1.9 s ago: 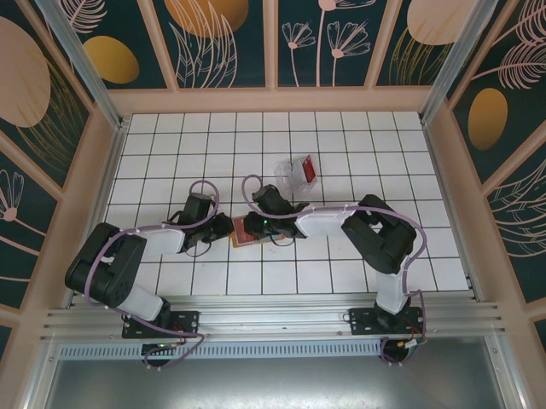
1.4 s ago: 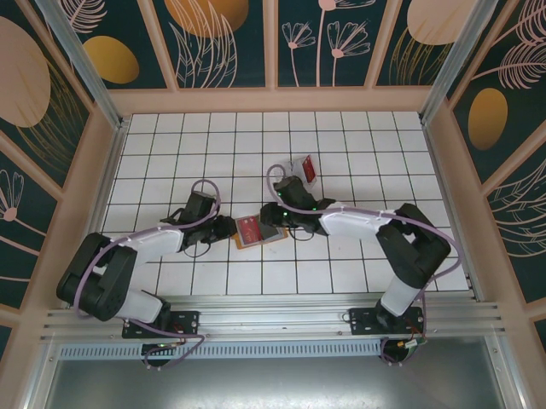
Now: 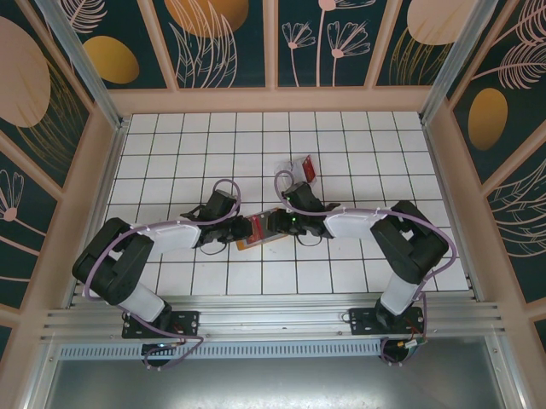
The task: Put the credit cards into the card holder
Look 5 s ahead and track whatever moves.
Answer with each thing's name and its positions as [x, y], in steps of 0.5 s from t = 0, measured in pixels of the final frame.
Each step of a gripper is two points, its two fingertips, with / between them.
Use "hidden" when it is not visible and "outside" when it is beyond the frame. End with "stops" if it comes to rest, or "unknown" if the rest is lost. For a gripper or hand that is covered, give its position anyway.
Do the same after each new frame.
robot's left gripper: [245, 232]/[250, 230] [245, 232]/[250, 230] [243, 232]/[247, 231] [231, 223]/[243, 220] [221, 240]/[232, 238] [223, 240]/[230, 238] [224, 238]/[231, 237] [219, 236]/[230, 233] [207, 228]/[219, 223] [220, 211]/[233, 206] [250, 175]/[263, 170]
robot's right gripper: [270, 225]/[278, 226] [263, 221]/[270, 222] [257, 217]/[264, 218] [267, 223]/[274, 225] [264, 224]/[272, 226] [259, 224]/[266, 226] [246, 224]/[253, 225] [242, 226]/[249, 228] [233, 227]/[241, 229] [270, 181]/[279, 183] [309, 159]/[322, 159]

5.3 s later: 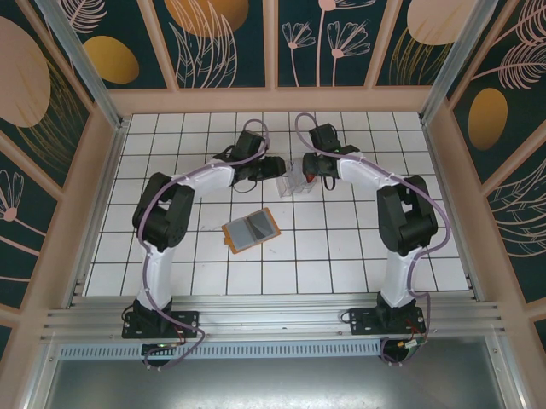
red credit card: [308, 170] [308, 170] [309, 170] [310, 170] [309, 167] [301, 166] [277, 207] [259, 225] [254, 226] [256, 223] [259, 218]
robot's left gripper: [269, 171]/[282, 168] [276, 180]/[288, 177] [275, 183]/[287, 180] [276, 183]/[287, 180] [276, 183]/[287, 180] [272, 172]/[285, 169] [235, 205]/[248, 202] [220, 240]/[227, 238] [228, 234]/[230, 233] stops
robot's right gripper: [309, 166]/[323, 166] [310, 168]/[323, 168] [312, 166]/[321, 166] [313, 163]/[314, 163] [310, 161]/[311, 161] [308, 155]/[309, 155] [277, 209]/[278, 209] [263, 223]/[263, 223] [258, 222]/[258, 222] [262, 215]/[263, 215] [264, 217]/[264, 217]

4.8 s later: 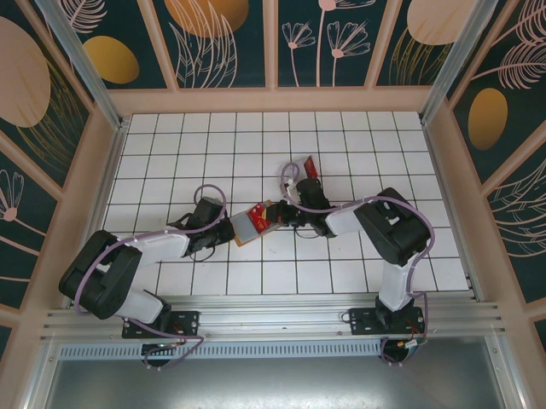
orange card holder: [254, 223] [254, 223] [254, 223] [254, 223] [254, 223] [249, 225] [247, 222] [246, 222] stops
red credit card: [259, 217] [258, 219] [252, 222] [246, 225] [245, 226] [240, 228] [240, 228] [244, 225] [248, 222] stops
robot's left gripper: [229, 232]/[231, 232] [229, 232]/[231, 231] [230, 232]/[232, 231] [230, 231]/[232, 231] [229, 232]/[230, 232] [213, 209]/[221, 206] [218, 223]/[221, 222] [244, 242]/[247, 241] [270, 220]/[274, 219] [266, 193]/[278, 191] [275, 178]/[287, 175]
robot's right gripper: [264, 215]/[264, 215] [262, 218]/[262, 218] [254, 218]/[255, 219] [249, 222]/[251, 223] [250, 222]/[257, 223] [263, 224]/[269, 223] [266, 225]/[271, 225] [243, 201]/[247, 200] [255, 198]/[260, 197] [293, 156]/[306, 156] [306, 170]/[325, 170]

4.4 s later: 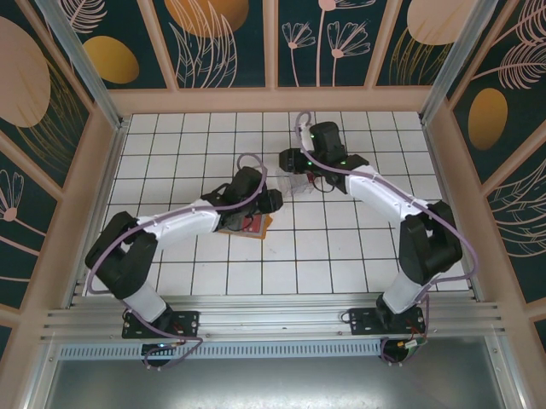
robot's left gripper: [268, 200]/[279, 198] [274, 174]/[286, 172] [276, 184]/[288, 181] [277, 184]/[289, 181] stops
robot's right gripper: [281, 159]/[291, 158] [306, 167]/[325, 168] [309, 167]/[325, 167] [313, 167]/[323, 166] [314, 166]/[317, 166] [311, 167]/[323, 166] [311, 168]/[323, 166] [314, 167]/[325, 165] [315, 164]/[325, 162] [311, 166]/[323, 164] [313, 168]/[324, 167]

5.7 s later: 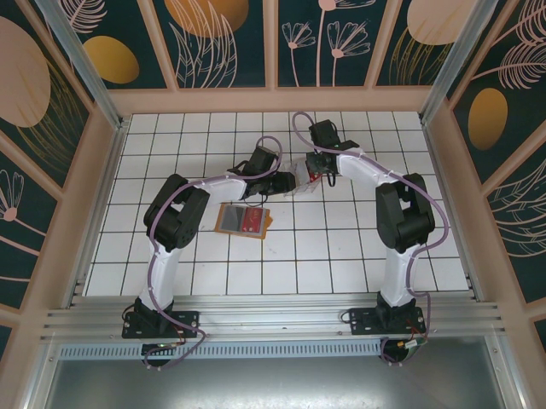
red credit card: [313, 170] [313, 169] [312, 167] [296, 175] [257, 215] [249, 216] [247, 216] [246, 215] [244, 216] [241, 218] [240, 219]
robot's left gripper: [280, 186]/[292, 183] [281, 186]/[292, 183] [281, 186]/[292, 183] [258, 172]/[271, 169] [210, 212]/[222, 207] [212, 222]/[218, 220] [215, 222]/[218, 221] [219, 225]/[221, 224] [223, 227]/[225, 226] stops
robot's right gripper: [316, 164]/[323, 163] [317, 163]/[318, 163] [317, 155]/[318, 155] [306, 172]/[307, 172] [261, 216]/[262, 216] [255, 211]/[255, 211] [253, 212]/[253, 212] [250, 214]/[251, 214] [249, 214]/[249, 215] stops

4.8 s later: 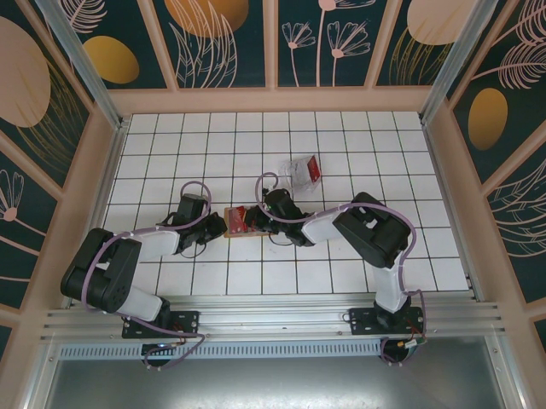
robot's left gripper: [223, 227]/[225, 226] [224, 228]/[226, 227] [226, 226]/[228, 225] [226, 226]/[228, 225] [226, 226]/[228, 225] [227, 226]/[229, 225] [227, 225]/[229, 224] [221, 227]/[226, 225] [208, 216]/[217, 213] [230, 210]/[236, 208] [235, 219]/[239, 219]
robot's right gripper: [245, 217]/[246, 217] [265, 198]/[273, 200] [278, 212]/[286, 211] [274, 217]/[282, 214] [276, 216]/[278, 215] [270, 207]/[271, 207] [242, 207]/[243, 207] [229, 209]/[229, 209] [219, 211]/[227, 209] [245, 192]/[257, 191] [261, 219]/[273, 221]

